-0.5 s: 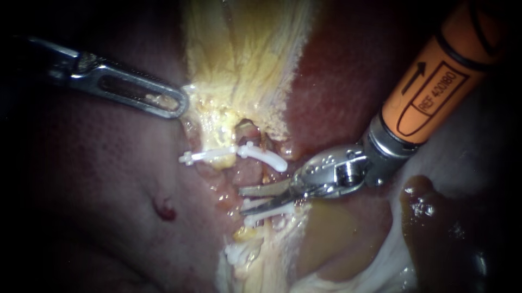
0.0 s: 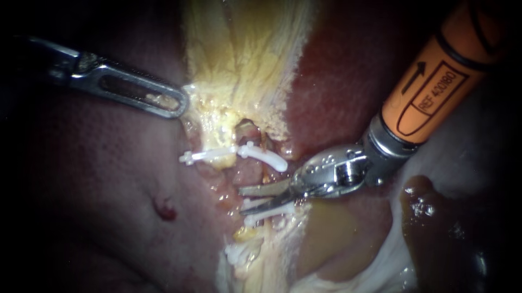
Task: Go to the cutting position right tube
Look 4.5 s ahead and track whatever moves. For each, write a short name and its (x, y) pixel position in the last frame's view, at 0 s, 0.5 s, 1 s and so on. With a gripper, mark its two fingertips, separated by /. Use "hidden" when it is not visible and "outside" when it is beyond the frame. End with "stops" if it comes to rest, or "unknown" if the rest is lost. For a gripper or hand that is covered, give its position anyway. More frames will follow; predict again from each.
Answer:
right gripper: (239, 191)/(241, 213) (251, 184)/(250, 214) (263, 176)/(260, 215) (267, 174)/(260, 213) (265, 174)/(254, 212) (253, 179)/(249, 217) (234, 188)/(245, 227) (225, 187)/(240, 228) (220, 184)/(234, 228) (214, 181)/(229, 227)

